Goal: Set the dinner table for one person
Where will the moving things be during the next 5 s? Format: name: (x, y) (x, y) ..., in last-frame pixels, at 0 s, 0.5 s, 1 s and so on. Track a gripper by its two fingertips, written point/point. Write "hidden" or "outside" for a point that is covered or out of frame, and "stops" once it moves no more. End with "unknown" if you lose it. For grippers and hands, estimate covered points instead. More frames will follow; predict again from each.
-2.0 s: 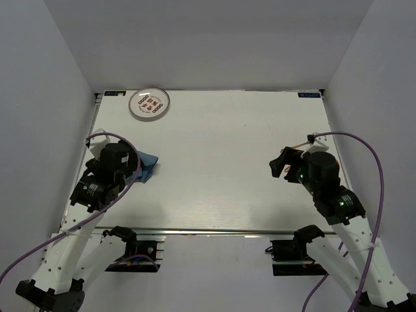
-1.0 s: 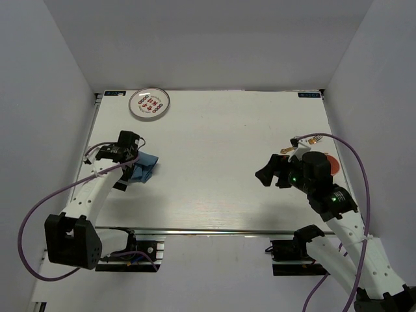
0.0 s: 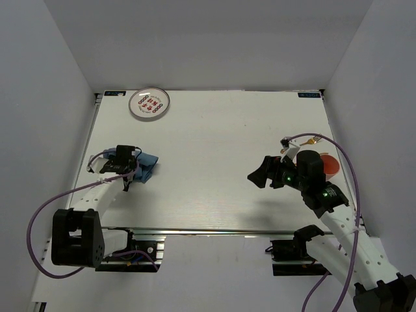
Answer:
blue cloth placemat: (133, 165) (133, 165) (153, 142) (195, 131) (228, 136) (228, 136) (228, 136) (228, 136) (228, 136) (225, 133) (207, 144)
robot's left gripper: (122, 183)/(127, 167) (127, 174)/(127, 174) (135, 113)/(135, 113) (215, 124)/(218, 123) (198, 168)/(217, 162) (213, 121)/(233, 113) (217, 124)/(235, 120) (219, 121)/(232, 118) (222, 123)/(225, 123) (222, 103)/(222, 103) (163, 124)/(163, 124)
robot's right gripper: (248, 176)/(263, 174) (246, 176)/(260, 174) (246, 173)/(261, 172) (253, 159)/(270, 163) (256, 163)/(273, 169) (257, 167)/(272, 172) (260, 178)/(274, 180) (256, 187)/(270, 188) (256, 187)/(270, 189) (250, 188)/(263, 191) (235, 188)/(242, 189)

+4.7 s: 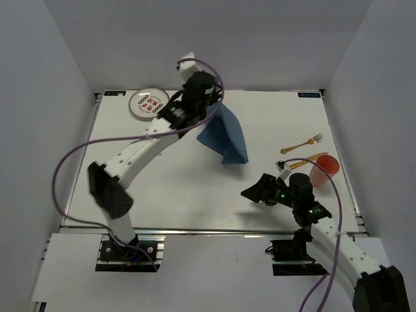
blue cloth placemat: (223, 131) (198, 152) (176, 170) (172, 174) (188, 161) (201, 161) (203, 163) (202, 164) (210, 149) (217, 131) (220, 114)
robot's left gripper: (212, 88)/(212, 88) (151, 142)/(151, 142) (122, 166)/(122, 166) (123, 159)/(123, 159) (131, 148)/(131, 148) (150, 143)/(150, 143) (153, 165)/(153, 165) (152, 173)/(152, 173) (162, 144)/(162, 144) (138, 99)/(138, 99) (170, 81)/(170, 81)
robot's right gripper: (242, 192)/(252, 194) (231, 187)/(239, 189) (222, 182)/(230, 187) (206, 175)/(215, 180) (224, 159)/(224, 159) (221, 133)/(240, 131) (241, 182)/(257, 186) (237, 180)/(238, 181) (244, 149)/(244, 149) (318, 103)/(318, 103) (265, 74)/(265, 74)

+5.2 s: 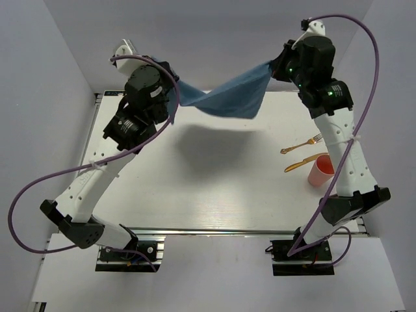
blue cloth placemat: (222, 96) (216, 125) (211, 155) (211, 158) (216, 157) stops
white plate with red pattern: hidden hidden (150, 103) (150, 103) (150, 103) (150, 103) (150, 103) (150, 103) (150, 103) (155, 107) (183, 123)
robot's left gripper: (165, 62)/(165, 62) (164, 143)/(164, 143) (149, 194)/(162, 178) (173, 167)/(190, 156) (173, 172)/(190, 163) (173, 166)/(190, 157) (153, 134)/(165, 117) (141, 132)/(149, 116) (140, 122)/(146, 108) (142, 117)/(142, 117) (156, 84)/(156, 84)
robot's right gripper: (272, 63)/(272, 63) (269, 132)/(275, 133) (253, 149)/(269, 155) (238, 139)/(255, 142) (247, 143)/(264, 147) (246, 140)/(262, 146) (238, 126)/(252, 124) (247, 190)/(248, 171) (244, 199)/(243, 182) (241, 192)/(242, 177) (239, 185)/(243, 173)

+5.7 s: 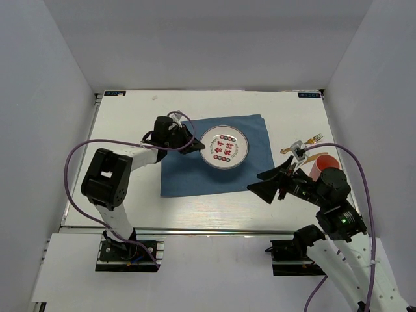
white plate with red pattern: (224, 147) (220, 154) stops
pink cup: (324, 170) (324, 170) (324, 170) (324, 170) (324, 170) (318, 172) (300, 150) (266, 122) (258, 118) stops
robot's left gripper: (204, 146)/(204, 146) (200, 153)/(205, 149) (176, 140)/(191, 130) (151, 160)/(171, 153) (147, 168)/(168, 162) (150, 167)/(170, 161) (147, 168)/(168, 163) (136, 167)/(158, 162) stops
robot's right gripper: (247, 185)/(256, 175) (249, 188)/(258, 178) (264, 166)/(283, 171) (296, 142)/(316, 153) (307, 147)/(326, 158) (312, 163)/(314, 164) (298, 143)/(298, 144) (255, 109)/(256, 109) (249, 114)/(249, 114) (247, 116)/(248, 116) (237, 115)/(252, 114)

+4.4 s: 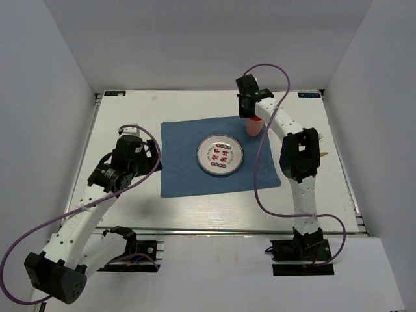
robot's right gripper: (247, 116)/(248, 116) (240, 116)/(251, 115) (248, 93)/(269, 96) (294, 139)/(311, 152) (298, 157)/(309, 170) (295, 161)/(303, 172) (298, 164)/(299, 166) (297, 163)/(298, 165) (295, 162)/(296, 164) (290, 161)/(295, 166) (291, 163)/(295, 167)

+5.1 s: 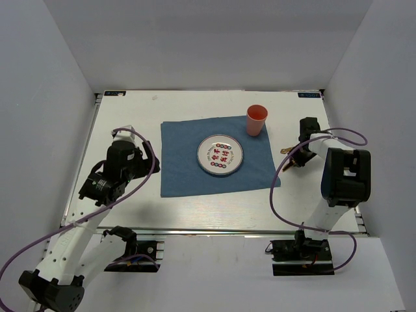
gold knife: (301, 157) (302, 164) (302, 172) (286, 162) (273, 160) (265, 160) stops
robot's right gripper: (291, 164)/(295, 168) (293, 171)/(296, 173) (297, 180)/(299, 182) (282, 166)/(286, 167) (270, 171)/(273, 171) (265, 169)/(268, 169) (265, 170)/(268, 170) (265, 170)/(268, 170) (256, 168)/(271, 168) (268, 151)/(286, 159) (289, 136)/(300, 151)

